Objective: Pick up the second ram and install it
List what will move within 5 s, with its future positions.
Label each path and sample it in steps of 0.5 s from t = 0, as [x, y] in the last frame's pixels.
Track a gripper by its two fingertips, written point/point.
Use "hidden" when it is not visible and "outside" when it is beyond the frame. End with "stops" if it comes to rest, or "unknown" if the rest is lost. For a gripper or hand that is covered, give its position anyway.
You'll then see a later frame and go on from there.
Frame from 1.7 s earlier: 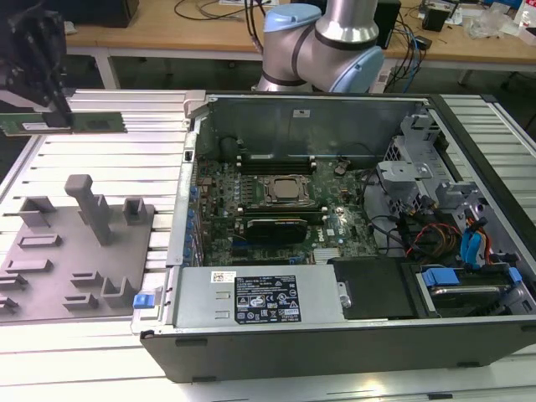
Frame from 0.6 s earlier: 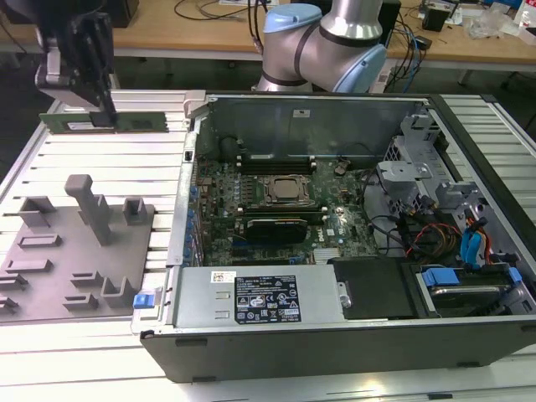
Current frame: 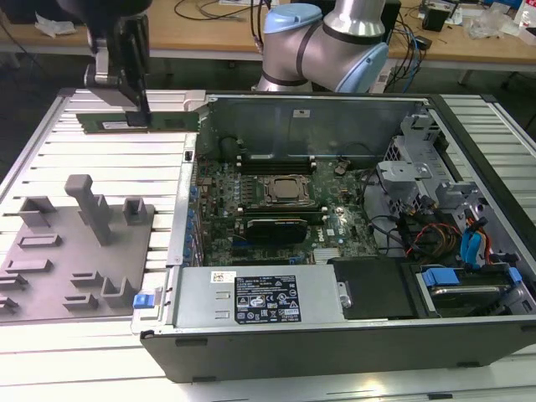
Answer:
green RAM stick: [138, 122] [154, 122] [172, 122] [193, 122] [208, 122] [223, 123] [238, 123] [254, 123] [268, 123] [280, 123] [291, 123]
gripper: [126, 127]/[126, 129] [145, 127]/[144, 129] [162, 127]/[162, 129] [183, 127]/[183, 129] [198, 127]/[198, 129] [217, 127]/[217, 129] [233, 127]/[233, 129] [249, 127]/[249, 129] [259, 127]/[259, 129] [271, 127]/[271, 129] [284, 127]/[284, 129]

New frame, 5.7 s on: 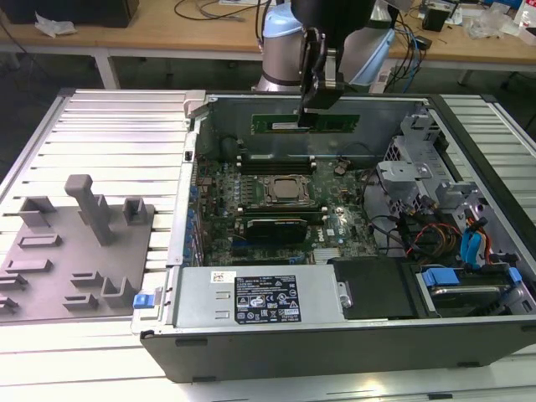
green RAM stick: [306, 124] [304, 128] [303, 136] [301, 145] [301, 150] [300, 153] [299, 157] [299, 163] [299, 168] stops
gripper: [297, 127]/[297, 129] [296, 130]/[296, 132] [295, 138]/[295, 140] [294, 146]/[294, 148] [293, 152]/[293, 154] [292, 156]/[293, 158] [292, 161]/[292, 162] [291, 166]/[291, 168] [290, 170]/[291, 172] stops

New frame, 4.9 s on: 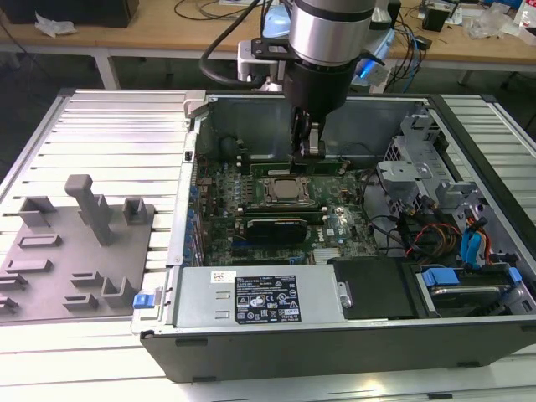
green RAM stick: [297, 170] [297, 170] [297, 171] [296, 174] [296, 177] [295, 179] [295, 184] [295, 187] [295, 190] [295, 193] [294, 196]
gripper: [289, 173]/[289, 175] [289, 173]/[289, 175] [289, 173]/[289, 175] [289, 173]/[289, 175] [288, 176]/[288, 178] [288, 182]/[288, 184] [287, 187]/[287, 189] [288, 190]/[288, 192] [288, 193]/[288, 195] stops

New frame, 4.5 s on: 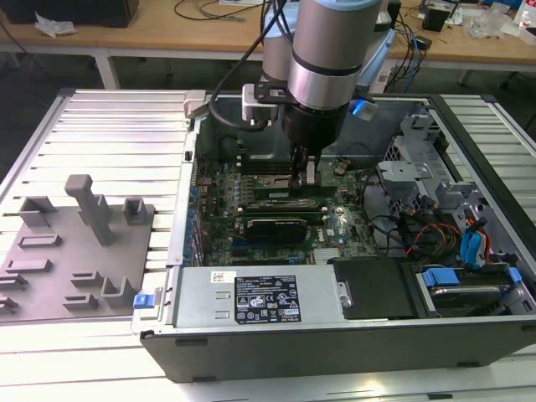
green RAM stick: [295, 193] [294, 196] [293, 198] [293, 199] [293, 200] [293, 202] [292, 206] [292, 208] [291, 209] [290, 207] [287, 206]
gripper: [288, 195]/[288, 197] [288, 197]/[288, 199] [287, 199]/[287, 201] [287, 200]/[287, 202] [287, 200]/[287, 202] [286, 204]/[286, 206] [286, 207]/[286, 209] [285, 211]/[285, 213] [285, 212]/[285, 214] [284, 208]/[284, 210] [281, 207]/[281, 209]

